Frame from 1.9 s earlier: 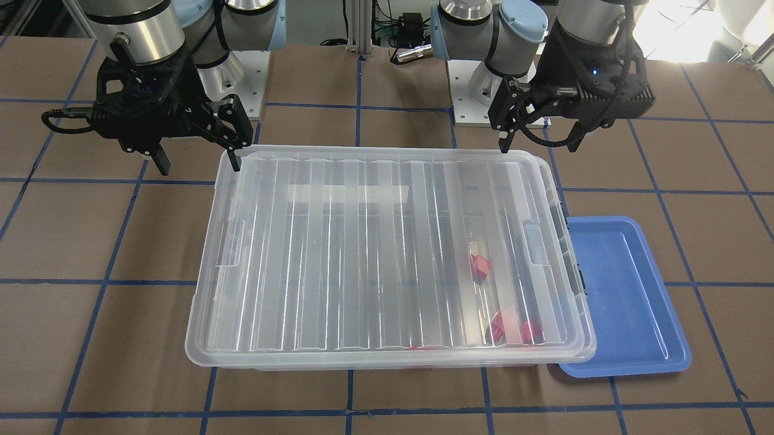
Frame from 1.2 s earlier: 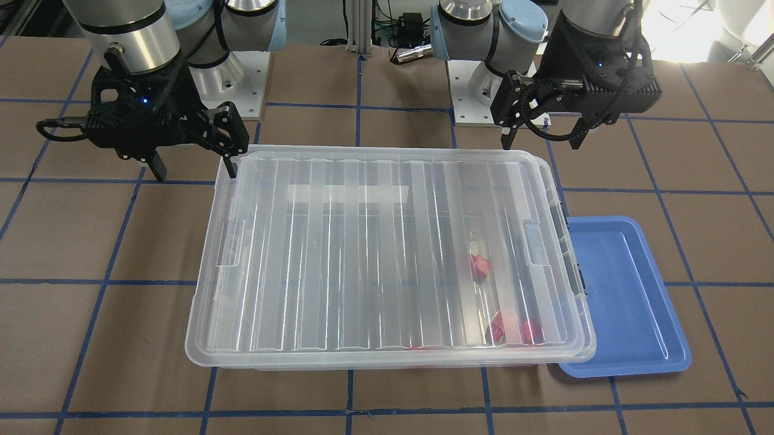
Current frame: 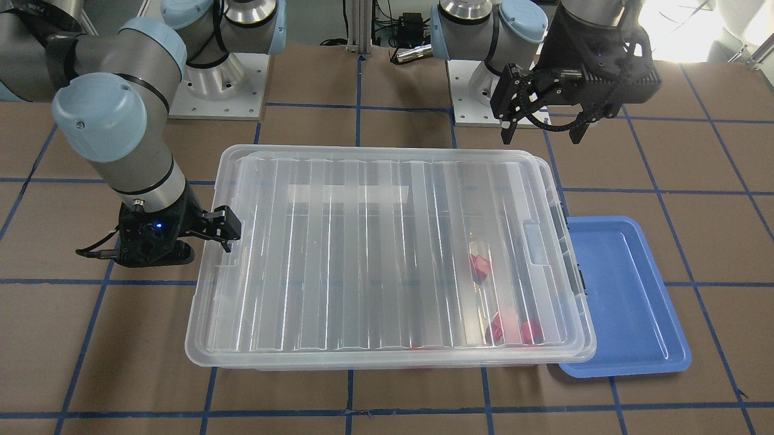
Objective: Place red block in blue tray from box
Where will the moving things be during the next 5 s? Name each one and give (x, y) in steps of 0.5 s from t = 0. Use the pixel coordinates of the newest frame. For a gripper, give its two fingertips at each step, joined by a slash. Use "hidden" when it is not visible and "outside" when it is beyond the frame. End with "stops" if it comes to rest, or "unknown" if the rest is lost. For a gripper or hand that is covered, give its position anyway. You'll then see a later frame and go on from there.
clear plastic box lid: (388, 255) (354, 256) (330, 257) (312, 257) (294, 258) (283, 259) (275, 259) (269, 259) stops
robot's left gripper: (570, 141)/(507, 141) (570, 140)/(508, 140) (568, 140)/(506, 141) (563, 148)/(502, 148) (564, 149)/(503, 150) (566, 148)/(504, 148) (566, 148)/(504, 148) (567, 147)/(505, 147) (568, 146)/(506, 147) (564, 162)/(504, 162) (544, 209)/(489, 204)
robot's right gripper: (229, 247)/(175, 251) (195, 252)/(140, 256) (159, 255)/(103, 260) (143, 256)/(87, 261) (132, 257)/(74, 262) (121, 256)/(63, 260) (114, 256)/(55, 258) (108, 255)/(49, 257) (89, 244)/(25, 244) (70, 168)/outside (191, 151)/(122, 147)

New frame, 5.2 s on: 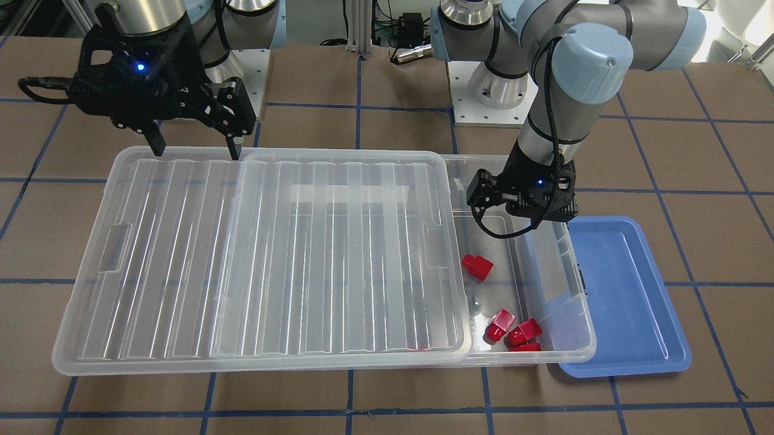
robot's left gripper: (531, 225)/(480, 218) (522, 233)/(475, 227) (515, 238)/(471, 233) (515, 243)/(472, 240) (507, 250)/(465, 247) (505, 258)/(464, 255) (503, 259)/(462, 257) (503, 259)/(463, 261) (500, 253)/(465, 269) (493, 248)/(465, 273) (491, 248)/(464, 273)
robot's right gripper: (234, 157)/(166, 154) (242, 164)/(174, 162) stops

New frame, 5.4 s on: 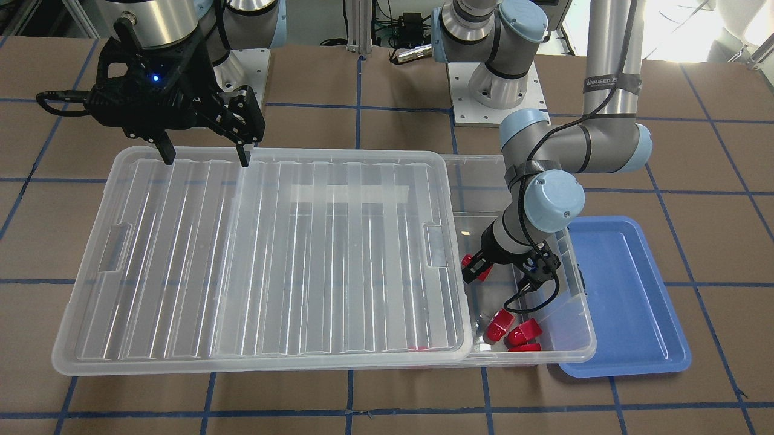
red block: (478, 266) (478, 268) (490, 255) (512, 246) (558, 255) (604, 264) (620, 273) (605, 281) stops
robot's left gripper: (487, 255)/(465, 276) (484, 263)/(469, 277) (487, 257)/(476, 266) (516, 233)/(501, 239) (613, 222)/(593, 222) (640, 250)/(623, 247) (627, 277)/(612, 276) (618, 278)/(603, 278) (662, 253)/(620, 257) (654, 210)/(600, 214) (601, 181)/(542, 185)

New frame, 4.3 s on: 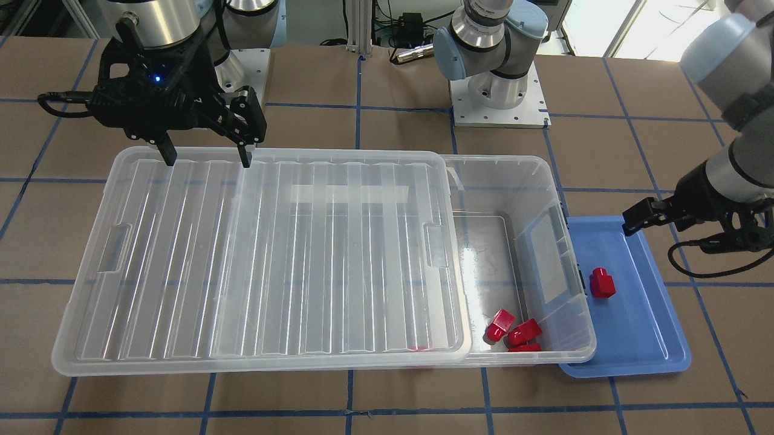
clear plastic box lid: (267, 259) (267, 259) (267, 259) (267, 259) (267, 259) (267, 259) (267, 259) (278, 259) (296, 259) (332, 260) (368, 261)
robot's left gripper: (673, 229)/(625, 233) (619, 191)/(561, 196) (588, 171)/(528, 173) (575, 159)/(515, 159) stops
robot's right gripper: (247, 164)/(179, 162) (247, 164)/(179, 163) (247, 164)/(179, 162) (234, 167)/(166, 166) (88, 193)/(14, 195) (42, 257)/outside (66, 256)/(10, 259) (94, 260)/(39, 263) (118, 263)/(62, 265) (161, 266)/(106, 264) (195, 265)/(141, 262)

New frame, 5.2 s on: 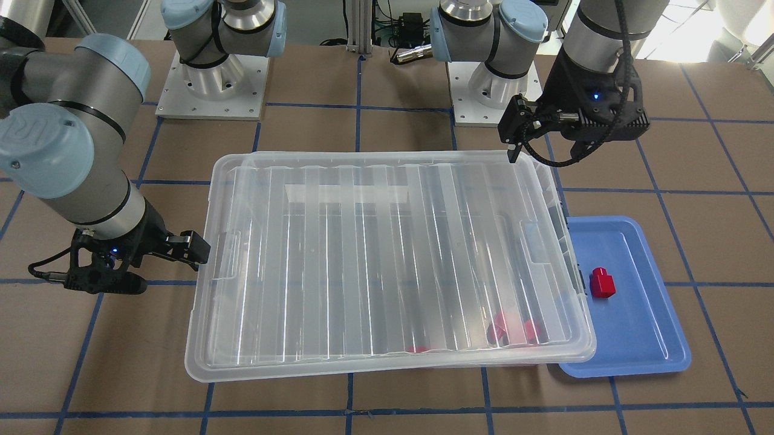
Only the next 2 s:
robot's right gripper: (200, 265)/(145, 262) (180, 248)/(119, 248) (197, 153)/(127, 154) (217, 145)/(149, 142) (216, 151)/(148, 148)

